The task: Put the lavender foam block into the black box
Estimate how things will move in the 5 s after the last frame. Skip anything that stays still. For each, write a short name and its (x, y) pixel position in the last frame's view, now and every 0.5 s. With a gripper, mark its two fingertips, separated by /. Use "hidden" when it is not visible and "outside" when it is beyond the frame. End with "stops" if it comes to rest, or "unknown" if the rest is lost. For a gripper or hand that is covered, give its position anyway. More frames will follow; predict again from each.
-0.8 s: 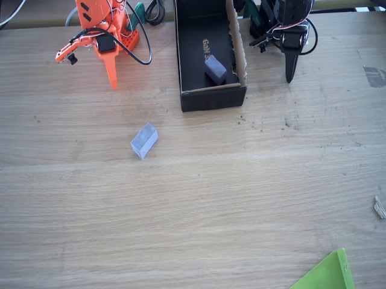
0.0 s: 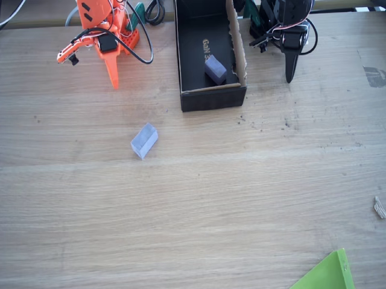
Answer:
left gripper: (115, 87)/(117, 89) (113, 78)/(115, 78) (108, 85)/(110, 86) (110, 95)/(112, 97) (111, 98)/(119, 103) (116, 97)/(131, 104) (122, 97)/(143, 103) (125, 101)/(147, 108) (127, 111)/(150, 118) (130, 125)/(152, 132) (133, 134)/(154, 142)

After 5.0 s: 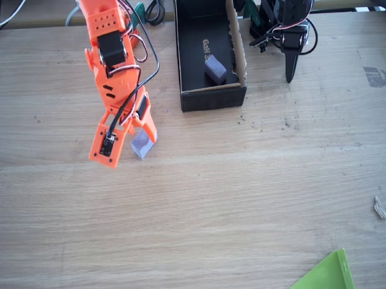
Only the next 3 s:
lavender foam block: (144, 141) (142, 140) (136, 72) (169, 49) (203, 27) (201, 60) (221, 84)
left gripper: (133, 134)/(154, 142) (133, 139)/(148, 148) (125, 75)/(141, 84) (161, 52)/(177, 58) (196, 29)/(213, 33) (191, 55)/(214, 51) (173, 42)/(183, 38)

